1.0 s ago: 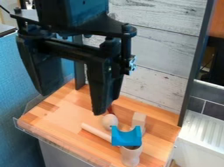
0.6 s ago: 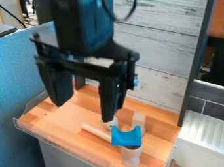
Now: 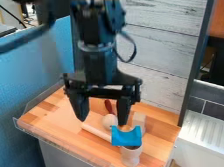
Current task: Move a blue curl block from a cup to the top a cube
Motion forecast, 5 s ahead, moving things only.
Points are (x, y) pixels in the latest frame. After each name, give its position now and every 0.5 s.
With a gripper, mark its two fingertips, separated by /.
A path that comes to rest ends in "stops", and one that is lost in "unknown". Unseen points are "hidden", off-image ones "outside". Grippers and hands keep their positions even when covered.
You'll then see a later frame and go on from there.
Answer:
blue arch block: (126, 137) (126, 137) (126, 137) (126, 137) (126, 137) (132, 126) (138, 116) (140, 112) (140, 110) (137, 109) (138, 113)
black robot gripper: (83, 121)/(122, 125) (87, 132)/(121, 131) (93, 136)/(124, 132) (99, 137)/(125, 135) (105, 138)/(126, 139) (113, 125)/(130, 127) (122, 113)/(133, 114) (126, 108)/(135, 110) (127, 105)/(135, 107) (124, 105)/(132, 107) (125, 109)/(133, 111)

